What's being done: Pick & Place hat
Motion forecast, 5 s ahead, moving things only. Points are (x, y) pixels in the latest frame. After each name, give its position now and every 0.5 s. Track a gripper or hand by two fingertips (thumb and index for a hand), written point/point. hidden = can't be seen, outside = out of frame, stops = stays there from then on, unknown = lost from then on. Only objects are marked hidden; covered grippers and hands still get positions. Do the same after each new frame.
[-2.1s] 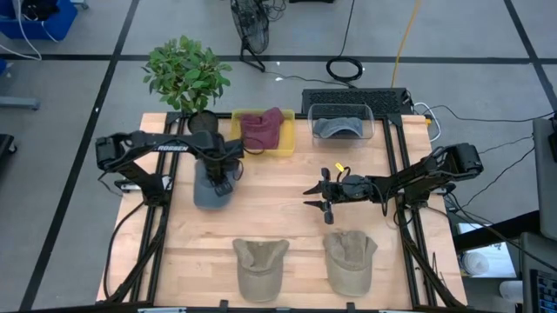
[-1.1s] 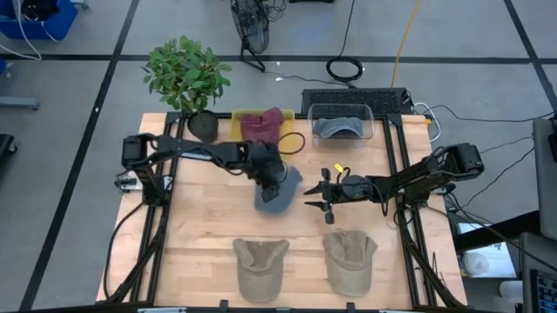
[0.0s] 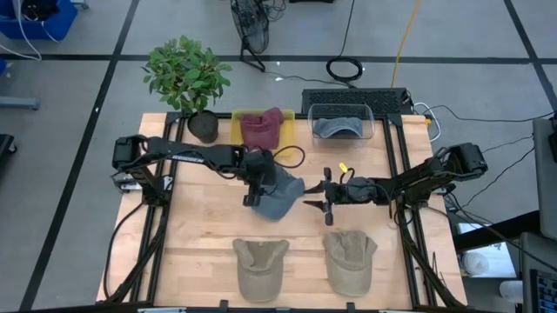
blue baseball cap: (278, 193) (278, 195) (280, 198) (278, 197) (278, 196) (286, 197) (295, 198) (302, 199) stops
robot's left gripper: (269, 183)/(267, 192) (270, 185)/(270, 192) (285, 191)/(285, 192) (266, 179)/(266, 180) (256, 164)/(257, 166) (251, 164)/(252, 166) stops
robot's right gripper: (302, 200)/(302, 193) (302, 200)/(302, 193) (303, 202)/(303, 195) (286, 202)/(287, 192) (278, 201)/(279, 190) (280, 202)/(281, 195) (286, 200)/(286, 199) (313, 202)/(313, 202) (312, 199)/(312, 192) (307, 204)/(308, 197) (306, 200)/(306, 195)

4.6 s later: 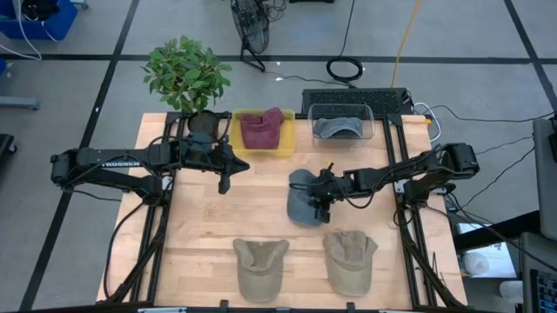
blue baseball cap: (305, 198) (306, 198) (311, 191) (318, 160) (327, 129) (333, 119) (336, 125) stops
robot's left gripper: (251, 166)/(251, 168) (250, 166)/(250, 168) (250, 167)/(250, 168) (250, 167)/(250, 168) (250, 167)/(250, 168) (250, 167)/(250, 168) (250, 170)/(250, 171) (250, 174)/(250, 176) (251, 162)/(251, 163) (250, 154)/(250, 155) (250, 156)/(250, 158)
robot's right gripper: (307, 203)/(308, 196) (306, 199)/(307, 196) (313, 198)/(313, 198) (324, 163)/(324, 163) (333, 127)/(333, 127) (337, 117)/(337, 117) (339, 124)/(339, 124) (343, 122)/(343, 122) (338, 120)/(338, 120) (340, 127)/(340, 127) (343, 113)/(343, 109)

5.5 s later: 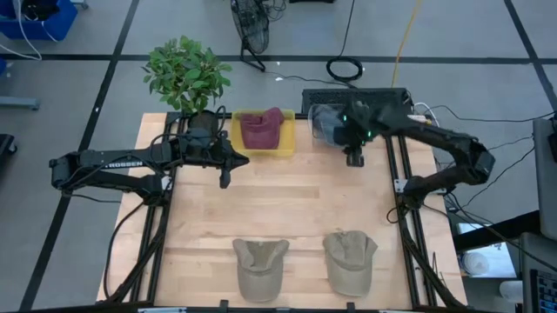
robot's right gripper: (342, 150)/(342, 143) (345, 146)/(347, 138) (350, 138)/(352, 132) (347, 136)/(348, 135) (342, 127)/(342, 127) (349, 130)/(349, 130) (345, 132)/(346, 132) (344, 133)/(344, 133) (342, 137)/(342, 137) (339, 137)/(342, 129) (330, 149)/(334, 141)

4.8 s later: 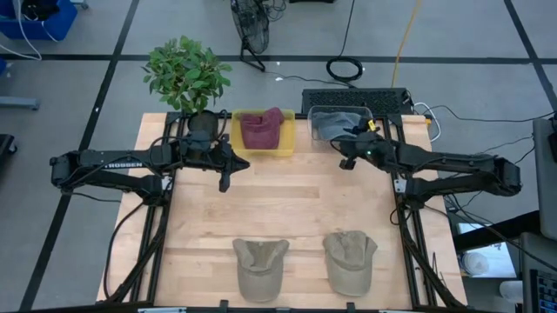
robot's left gripper: (251, 164)/(251, 166) (251, 164)/(251, 166) (252, 169)/(251, 171) (252, 195)/(252, 197) (253, 222)/(253, 224) (259, 232)/(258, 241) (264, 246)/(261, 259) (265, 261)/(263, 274) (260, 259)/(259, 272) stops
robot's right gripper: (338, 138)/(343, 129) (319, 173)/(320, 166) (319, 184)/(320, 176) (307, 195)/(306, 187) (306, 227)/(305, 220) (303, 221)/(302, 215) (305, 219)/(305, 212) stops

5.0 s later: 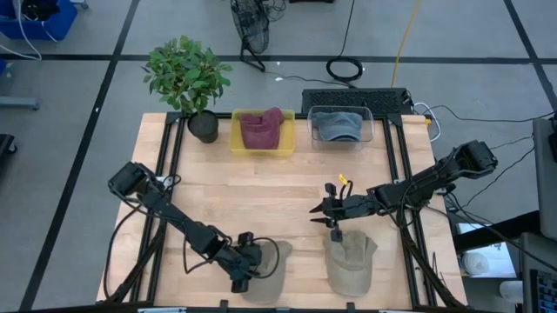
khaki baseball cap: (265, 271) (265, 259) (265, 238) (262, 186) (259, 154) (259, 134) (262, 128) stops
human hand: outside outside outside outside outside (209, 311)/(212, 310) (213, 311)/(221, 300) (218, 311)/(227, 303) (217, 311)/(224, 301) (223, 311)/(225, 300) (228, 310)/(227, 299)
robot's left gripper: (260, 263)/(259, 275) (261, 266)/(261, 266) (258, 242)/(258, 242) (258, 189)/(258, 190) (255, 157)/(254, 158) (252, 133)/(252, 133) (257, 129)/(257, 130) (261, 128)/(261, 132) (259, 120)/(259, 129) (259, 111)/(260, 121) (267, 107)/(270, 117)
robot's right gripper: (309, 219)/(309, 213) (309, 219)/(309, 213) (310, 219)/(309, 213) (310, 219)/(309, 213) (304, 201)/(304, 195) (300, 161)/(302, 155) (305, 141)/(307, 136) (303, 147)/(305, 142) stops

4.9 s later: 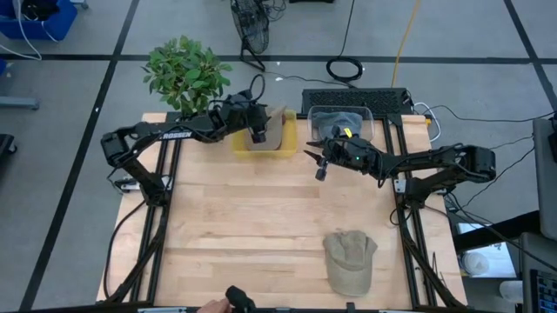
human hand: (230, 310)/(228, 300) (223, 308)/(221, 296) (216, 305)/(214, 292) (214, 299)/(213, 284) (216, 300)/(216, 285) (218, 302)/(217, 287) (227, 306)/(224, 294) (239, 308)/(237, 297) (242, 307)/(241, 294) (242, 307)/(241, 295) (238, 310)/(235, 298)
robot's left gripper: (268, 106)/(271, 116) (266, 109)/(269, 118) (255, 99)/(259, 108) (251, 106)/(255, 115) (253, 108)/(257, 116) (255, 110)/(259, 118) (257, 101)/(261, 110) (274, 110)/(278, 119) (275, 114)/(279, 123) (275, 116)/(278, 125) (271, 111)/(275, 120)

